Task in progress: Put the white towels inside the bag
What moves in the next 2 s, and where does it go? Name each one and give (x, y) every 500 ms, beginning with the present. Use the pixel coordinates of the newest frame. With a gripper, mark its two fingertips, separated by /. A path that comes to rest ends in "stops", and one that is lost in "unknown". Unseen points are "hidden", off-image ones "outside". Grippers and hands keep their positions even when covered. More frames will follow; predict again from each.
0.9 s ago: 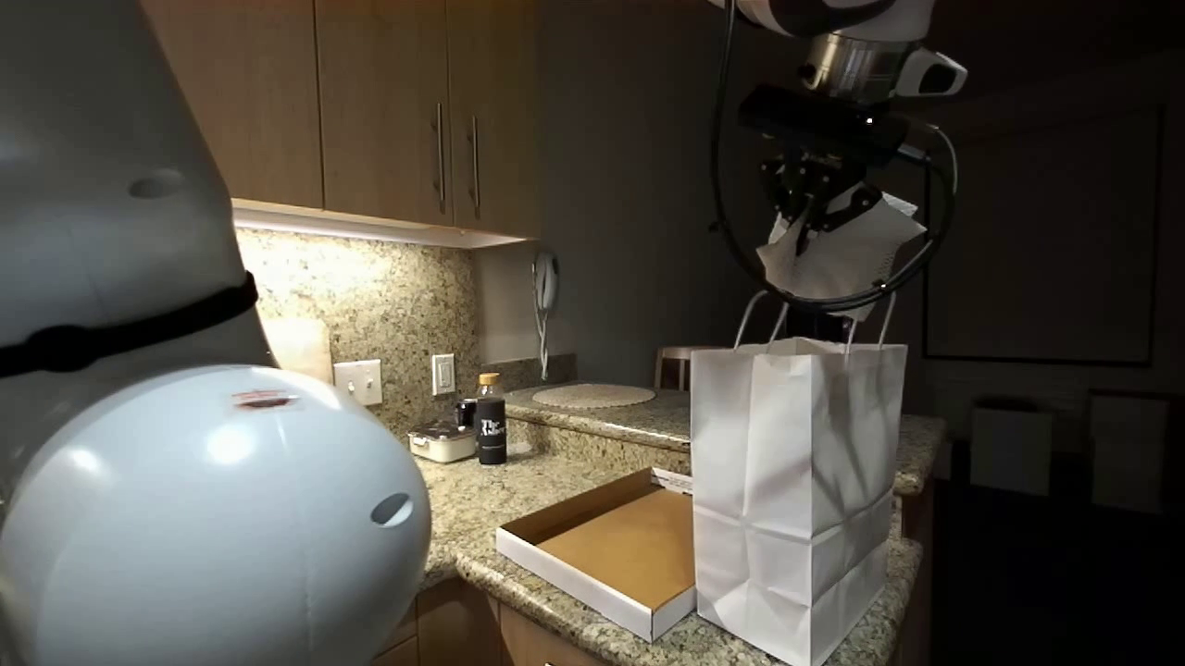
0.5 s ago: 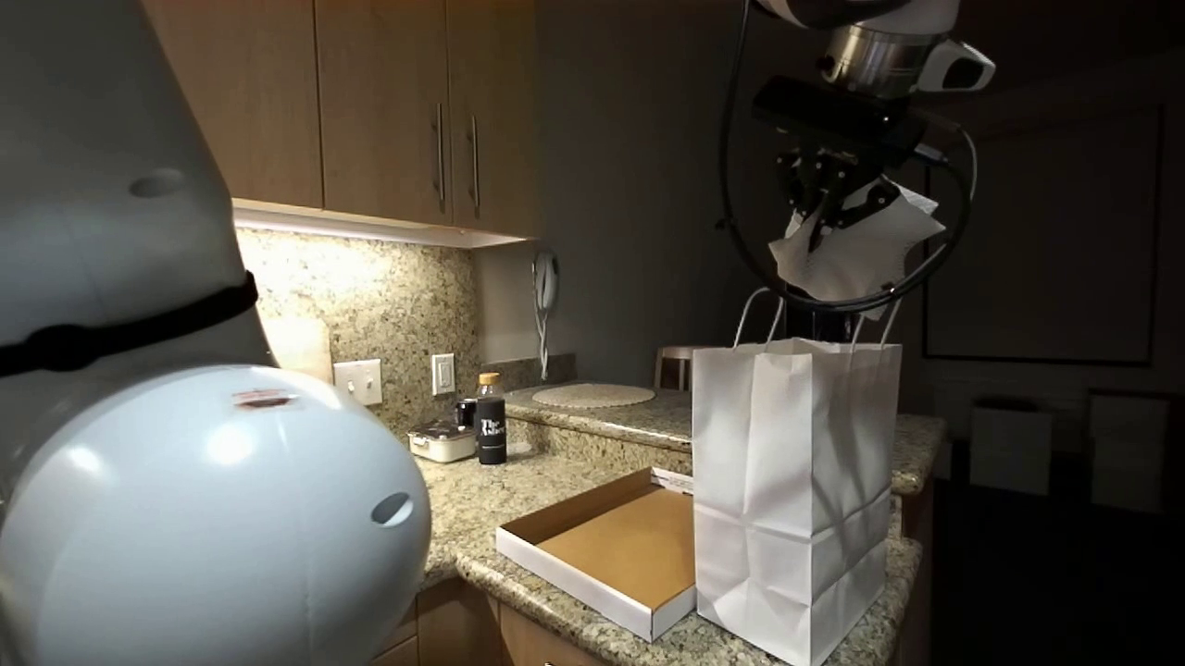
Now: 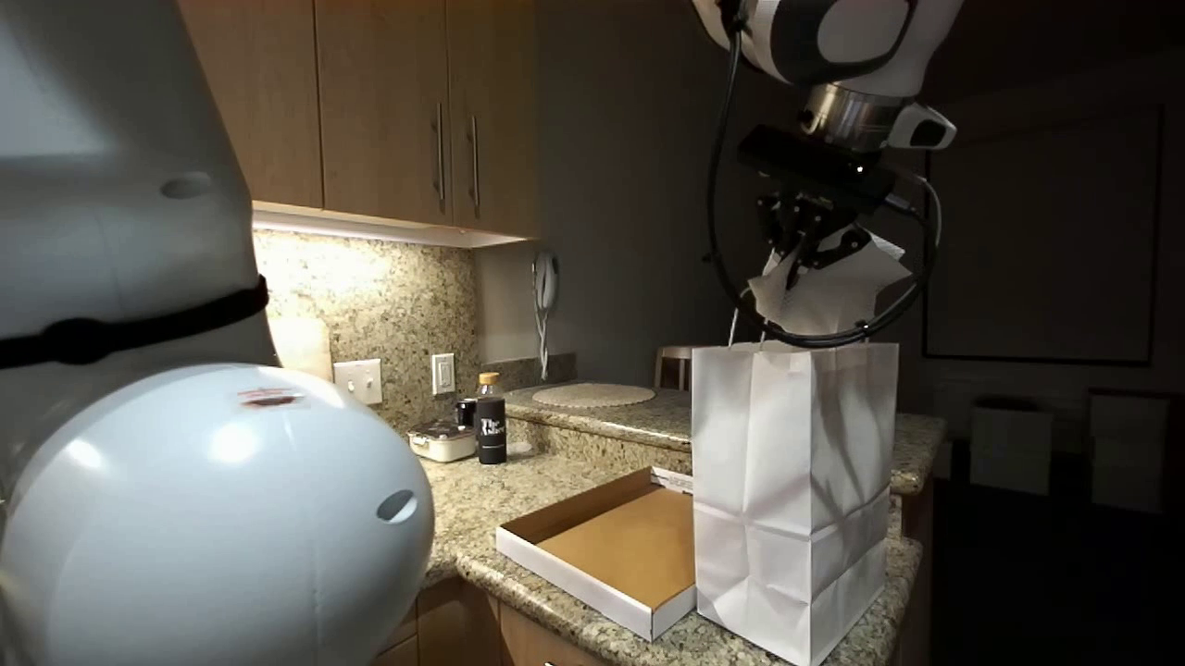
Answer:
white paper towel: (829, 289) (823, 309) (807, 357) hidden hidden
gripper: (787, 288)/(780, 284) (786, 301)/(774, 294) (797, 293)/(754, 271) (727, 275)/(666, 254) (576, 273)/(524, 273)

